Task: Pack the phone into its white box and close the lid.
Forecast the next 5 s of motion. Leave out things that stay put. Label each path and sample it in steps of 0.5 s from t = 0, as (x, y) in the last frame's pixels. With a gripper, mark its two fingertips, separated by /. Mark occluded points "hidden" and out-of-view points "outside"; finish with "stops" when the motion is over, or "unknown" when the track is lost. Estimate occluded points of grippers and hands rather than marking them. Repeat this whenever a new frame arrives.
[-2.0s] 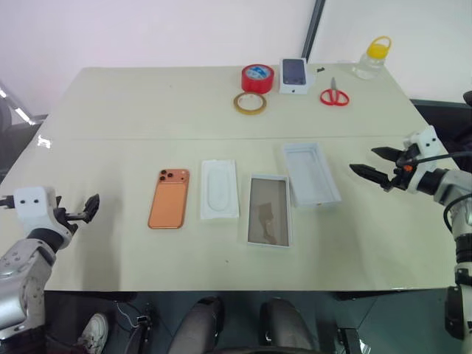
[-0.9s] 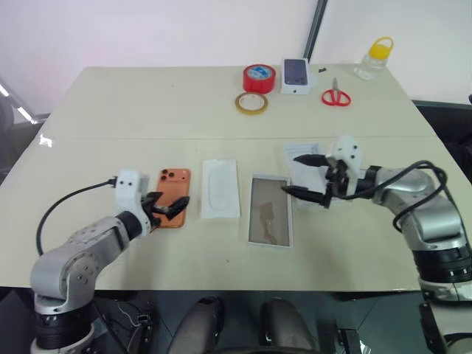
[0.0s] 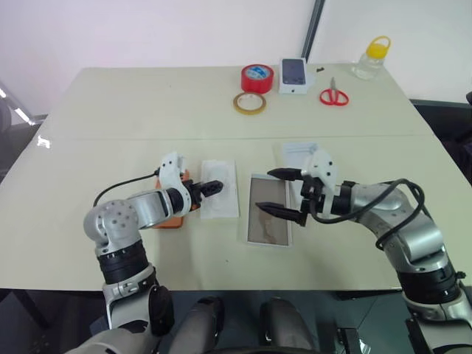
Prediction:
white insert tray: (220, 189) (224, 189) (197, 165) (204, 166) (211, 166) (226, 176) (230, 181) (230, 182) (230, 182) (229, 182) (226, 183)
white box base with brown interior: (269, 210) (269, 210) (267, 206) (249, 195) (231, 184) (231, 184) (231, 184) (231, 184) (231, 184) (230, 184) (226, 184)
white box lid with orange phone picture: (310, 175) (310, 175) (310, 175) (310, 175) (310, 175) (310, 175) (310, 175) (304, 173) stops
left gripper: (223, 184)/(215, 187) (213, 191)/(212, 198) (184, 169)/(183, 175) (191, 169)/(190, 176) (198, 170)/(197, 176) (214, 177)/(213, 185) (226, 175)/(222, 182) (192, 167)/(181, 170) (167, 182)/(144, 174) (165, 186)/(144, 181) (159, 187)/(152, 192)
right gripper: (255, 204)/(267, 173) (262, 247)/(266, 210) (252, 242)/(255, 236) (248, 227)/(251, 212) (244, 212)/(246, 189) (253, 200)/(258, 178) (252, 194)/(259, 173) (239, 173)/(241, 169) (220, 177)/(222, 173) (211, 178)/(212, 174) (178, 199)/(179, 195)

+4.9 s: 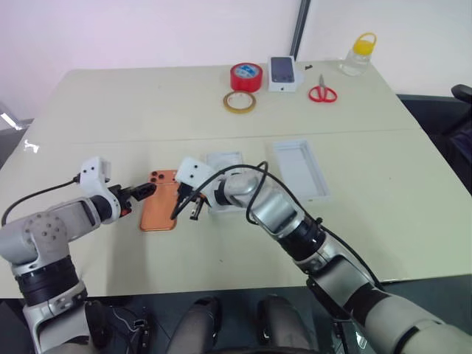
orange phone: (163, 199) (165, 200) (167, 197) (167, 197) (168, 197) (172, 197) (171, 180) (212, 175) (229, 181) stops
left gripper: (156, 186)/(150, 190) (169, 192)/(159, 200) (174, 196)/(165, 201) (175, 191)/(166, 199) (174, 191)/(167, 199) (173, 196)/(169, 201) (170, 180)/(167, 185) (210, 175)/(207, 180) (231, 176)/(223, 181) (233, 173)/(224, 178) (198, 173)/(192, 178)
right gripper: (179, 197)/(180, 192) (174, 209)/(174, 204) (176, 211)/(176, 206) (177, 210)/(177, 205) (178, 207)/(179, 202) (183, 201)/(184, 196) (201, 178)/(203, 175) (240, 175)/(243, 173) (257, 176)/(259, 174) stops

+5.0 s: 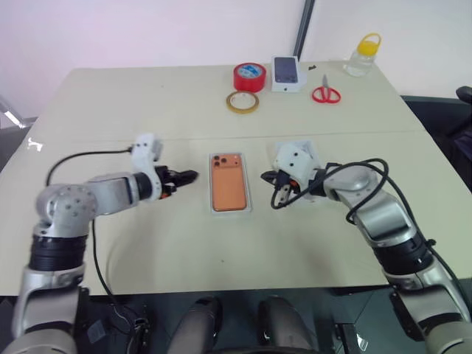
orange phone: (229, 181) (233, 183) (237, 184) (255, 190) (269, 196) (271, 198) (271, 198) (271, 198) (270, 197) (267, 197) (264, 196)
white insert tray: (229, 182) (234, 183) (238, 184) (256, 191) (269, 197) (271, 198) (271, 198) (271, 198) (270, 198) (267, 197) (265, 197)
white box base with brown interior: (229, 184) (234, 184) (238, 185) (256, 192) (269, 198) (271, 199) (271, 199) (271, 199) (270, 199) (267, 199) (265, 198)
white box lid with orange phone picture: (304, 173) (306, 173) (309, 174) (312, 175) (313, 174) (313, 174) (313, 174) (310, 173) (289, 177) (261, 184) (232, 190)
left gripper: (198, 173)/(192, 178) (208, 180)/(204, 183) (218, 186)/(215, 189) (235, 193)/(233, 195) (248, 201)/(245, 203) (231, 187)/(228, 190) (229, 197)/(227, 198) (231, 198)/(229, 200) (223, 191)/(221, 192) (209, 179)/(207, 181) (195, 168)/(193, 170)
right gripper: (260, 176)/(263, 174) (257, 180)/(258, 178) (253, 184)/(254, 181) (275, 189)/(276, 186) (291, 189)/(292, 186) (291, 188)/(299, 179) (290, 184)/(303, 178) (289, 184)/(301, 180) (274, 184)/(281, 184) (247, 185)/(256, 190) (219, 185)/(230, 195)

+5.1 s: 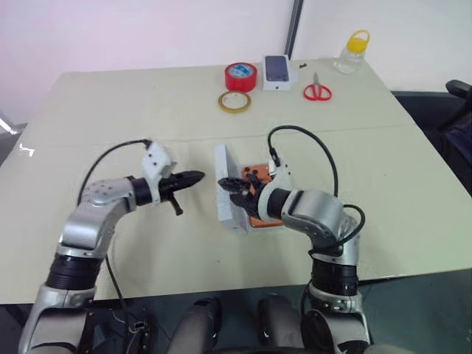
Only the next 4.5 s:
white box lid with orange phone picture: (232, 190) (256, 190) (258, 195) (258, 195) (267, 194) (272, 195) stops
left gripper: (205, 174)/(203, 176) (249, 188)/(246, 190) (227, 174)/(225, 176) (234, 198)/(232, 199) (243, 197)/(240, 198) (248, 196)/(245, 198) (248, 190)/(245, 192) (245, 170)/(242, 172) (244, 174)/(242, 176) (168, 163)/(166, 166)
right gripper: (218, 181)/(229, 196) (270, 158)/(274, 162) (287, 175)/(289, 172) (280, 185)/(282, 182) (285, 187)/(287, 184) (290, 188)/(292, 185) (293, 189)/(295, 186) (301, 189)/(303, 186) (294, 207)/(296, 205) (324, 156)/(327, 155)

